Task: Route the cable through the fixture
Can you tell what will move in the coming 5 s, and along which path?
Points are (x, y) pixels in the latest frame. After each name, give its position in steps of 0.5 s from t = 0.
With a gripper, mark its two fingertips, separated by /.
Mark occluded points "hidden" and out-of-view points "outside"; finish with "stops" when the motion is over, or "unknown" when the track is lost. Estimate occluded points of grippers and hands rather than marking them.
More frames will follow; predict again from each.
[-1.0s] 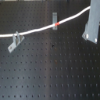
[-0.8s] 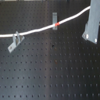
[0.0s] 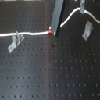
white cable with red band: (55, 30) (60, 23) (61, 22) (61, 23) (60, 23) (56, 25) (55, 26) (55, 26) (54, 26) (52, 26) (52, 26)
robot gripper: (82, 13)/(83, 11) (90, 13)/(91, 11) (90, 15)/(91, 12) (87, 15)/(89, 12) (85, 15)/(86, 12) (83, 21)/(84, 18) (81, 23)/(82, 21) (82, 23)/(83, 21) (82, 25)/(83, 22) (81, 27)/(82, 25) (80, 28)/(81, 25)

